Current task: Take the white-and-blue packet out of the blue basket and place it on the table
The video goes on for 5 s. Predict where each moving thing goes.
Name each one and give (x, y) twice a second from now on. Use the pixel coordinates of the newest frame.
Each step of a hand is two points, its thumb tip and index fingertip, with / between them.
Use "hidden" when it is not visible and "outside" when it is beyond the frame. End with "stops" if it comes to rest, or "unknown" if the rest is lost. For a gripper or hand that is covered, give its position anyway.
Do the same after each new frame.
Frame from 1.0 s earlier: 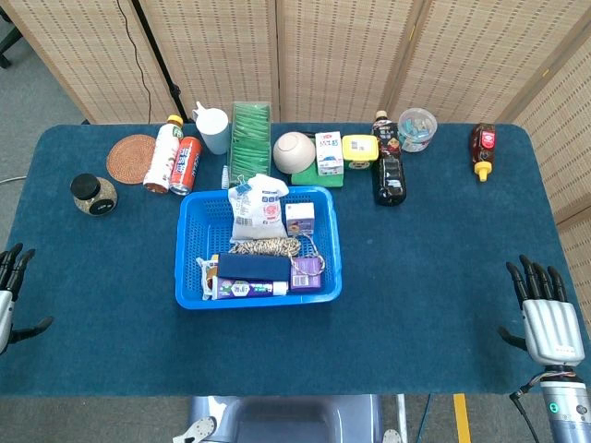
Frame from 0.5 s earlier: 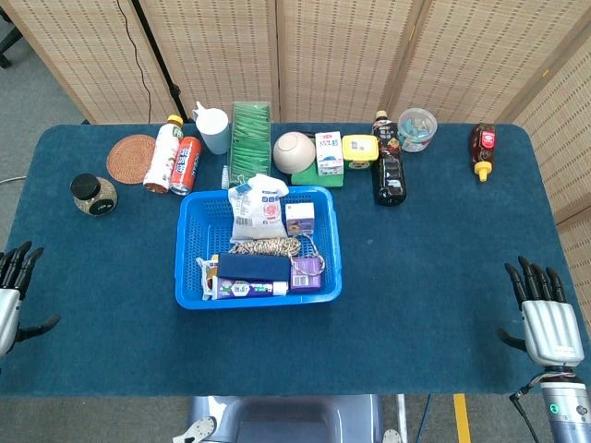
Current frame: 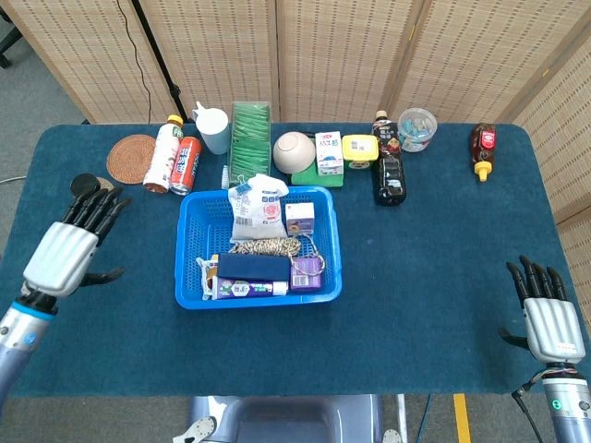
white-and-blue packet: (257, 209) (257, 209) (257, 209) (257, 209) (258, 209) (255, 202) (235, 189) (160, 189) (137, 228) (152, 215) (152, 202)
left robot hand: (123, 270)/(130, 199) (192, 221)/(217, 154) (248, 222)/(274, 165) (250, 221)/(276, 166) (252, 215)/(270, 181) (253, 214)/(267, 180) (226, 200)/(236, 160) (147, 197)/(147, 155) (130, 231)/(134, 194) (149, 215)/(153, 177) (130, 221)/(134, 162)
right robot hand: (501, 330)/(509, 263) (510, 325)/(522, 258) (521, 319)/(538, 255) (524, 319)/(542, 254) (523, 320)/(540, 255) (519, 320)/(536, 256) (514, 323)/(528, 258) (510, 326)/(520, 260) (507, 327)/(516, 261) (506, 328)/(514, 262) (502, 330)/(511, 263)

